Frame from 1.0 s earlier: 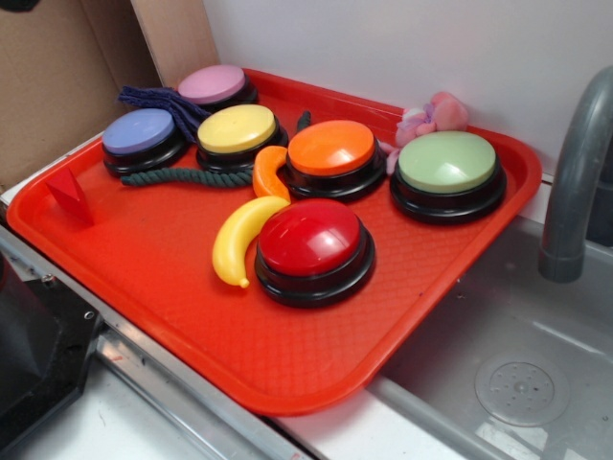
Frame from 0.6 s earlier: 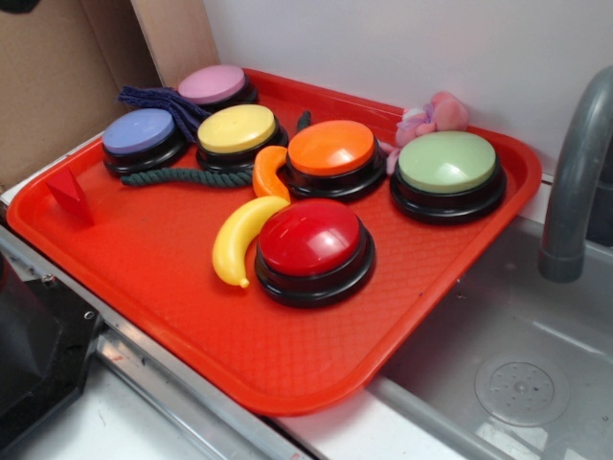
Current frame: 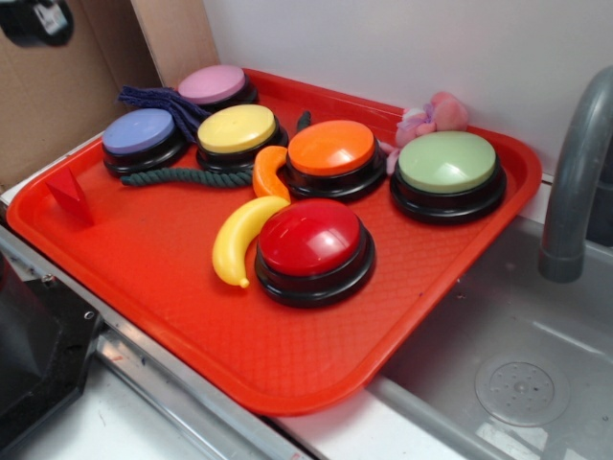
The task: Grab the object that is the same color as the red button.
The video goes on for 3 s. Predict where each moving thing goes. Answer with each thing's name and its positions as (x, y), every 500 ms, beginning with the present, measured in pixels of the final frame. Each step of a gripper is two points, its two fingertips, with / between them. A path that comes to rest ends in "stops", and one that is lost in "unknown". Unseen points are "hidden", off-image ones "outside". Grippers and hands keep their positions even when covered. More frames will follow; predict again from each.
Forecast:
red triangular block: (70, 195) (70, 195) (70, 195) (70, 195) (72, 198) (74, 201) (79, 127)
robot's right gripper: outside/(56, 39) (3, 92)/(77, 86) (18, 153)/(91, 139) (40, 184)/(107, 171) (61, 193)/(107, 185) (72, 192)/(105, 186) (77, 124)/(114, 120)

